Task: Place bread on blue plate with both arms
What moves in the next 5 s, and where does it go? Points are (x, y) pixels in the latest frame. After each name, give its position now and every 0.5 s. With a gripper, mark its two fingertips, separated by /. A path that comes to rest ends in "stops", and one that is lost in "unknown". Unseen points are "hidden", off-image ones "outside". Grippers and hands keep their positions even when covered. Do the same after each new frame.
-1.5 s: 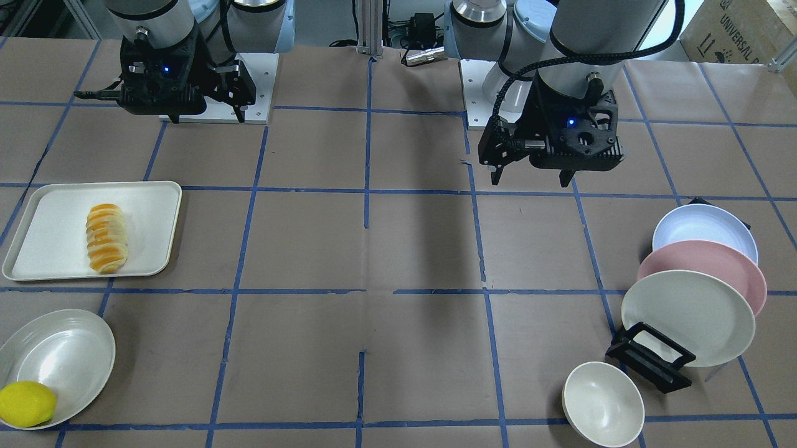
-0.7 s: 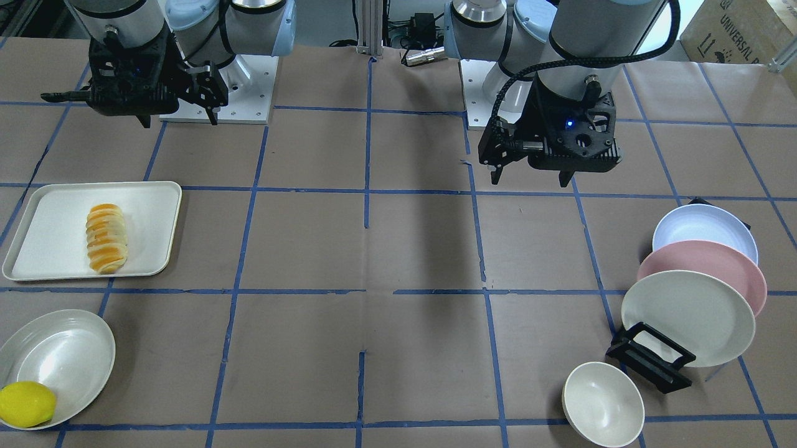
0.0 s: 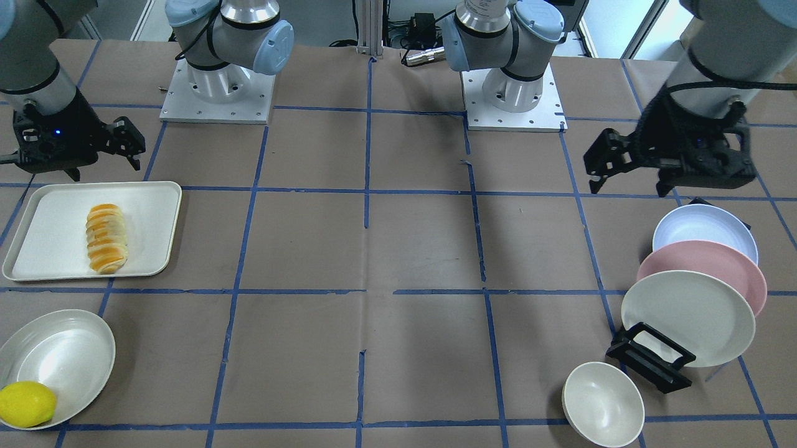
striped bread roll: (107, 238) (107, 238) (107, 238) (109, 231) (117, 207) (125, 182) (141, 159) (177, 141) (201, 129) stops
blue plate: (705, 243) (705, 243) (705, 243) (705, 242) (704, 241) (703, 240) (706, 234) (717, 217) (708, 202) (664, 195) (619, 187)
robot's left gripper: (654, 192)/(593, 189) (761, 187)/(703, 181) outside/(760, 184) outside/(774, 220) (784, 265)/(753, 250) (758, 276)/(733, 263) (744, 269)/(740, 267) (758, 253)/(757, 252) (773, 216)/(771, 215) (772, 188)/(769, 187) (713, 187)/(710, 186)
robot's right gripper: (138, 167)/(82, 176) (122, 206)/(71, 220) (134, 223)/(88, 241) (120, 230)/(77, 246) (106, 221)/(94, 224) (115, 199)/(110, 200) (145, 141)/(139, 141) (191, 120)/(186, 121) (204, 120)/(199, 121) stops

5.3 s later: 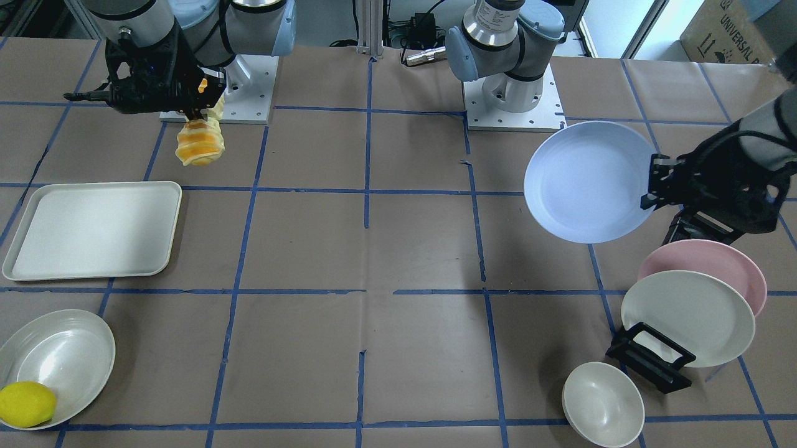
striped bread roll: (202, 129) (202, 129) (202, 129) (214, 142) (237, 165) (260, 189) (307, 244) (349, 296) stops
blue plate: (590, 182) (477, 216) (407, 244) (374, 264) (368, 278) (362, 291) stops
robot's left gripper: (645, 206)/(642, 204) (525, 240)/(522, 239) (445, 267)/(442, 266) (411, 288)/(408, 287) (405, 305)/(401, 303) (432, 317)/(397, 307) (514, 264)/(459, 255) (552, 191)/(491, 185) (569, 179)/(509, 175) stops
robot's right gripper: (205, 121)/(199, 121) (205, 121)/(199, 121) (204, 121)/(199, 122) (204, 121)/(199, 121) (209, 125)/(204, 126) (254, 171)/(249, 172) (325, 244)/(320, 244) (354, 287)/(350, 287) (368, 292)/(335, 290) (339, 266)/(287, 271) (224, 170)/(162, 181)

